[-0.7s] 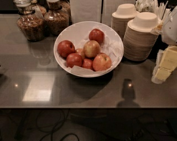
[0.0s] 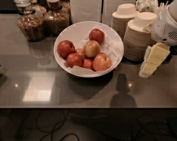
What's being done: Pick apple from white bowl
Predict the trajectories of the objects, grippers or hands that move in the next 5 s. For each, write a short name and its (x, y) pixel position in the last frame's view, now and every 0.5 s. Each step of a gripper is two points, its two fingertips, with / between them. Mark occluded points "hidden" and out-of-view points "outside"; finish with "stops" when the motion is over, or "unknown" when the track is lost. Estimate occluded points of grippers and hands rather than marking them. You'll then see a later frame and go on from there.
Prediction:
robot gripper with yellow fingers: (144, 75)/(144, 30) (136, 71)/(137, 28) (131, 69)/(134, 28) (118, 61)/(126, 26) (107, 59)/(117, 28) (98, 61)/(108, 31) (88, 62)/(100, 35) (86, 58)/(101, 34) (86, 55)/(101, 34) (85, 54)/(101, 36) (84, 56)/(99, 39)

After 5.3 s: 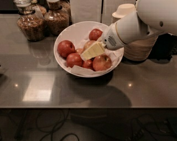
yellow-red apple: (92, 49) (92, 49) (92, 49) (92, 49) (92, 49) (91, 49) (91, 49) (91, 49) (89, 49) (94, 41) (98, 33)
robot gripper with yellow fingers: (83, 58)/(98, 40) (81, 58)/(97, 40) (80, 57)/(96, 40) (79, 58)/(95, 40) (79, 59)/(95, 41) (80, 58)/(95, 42) (83, 56)/(95, 44) (83, 56)/(94, 43) (81, 55)/(93, 43) (87, 46)/(98, 35) (93, 36)/(103, 26)

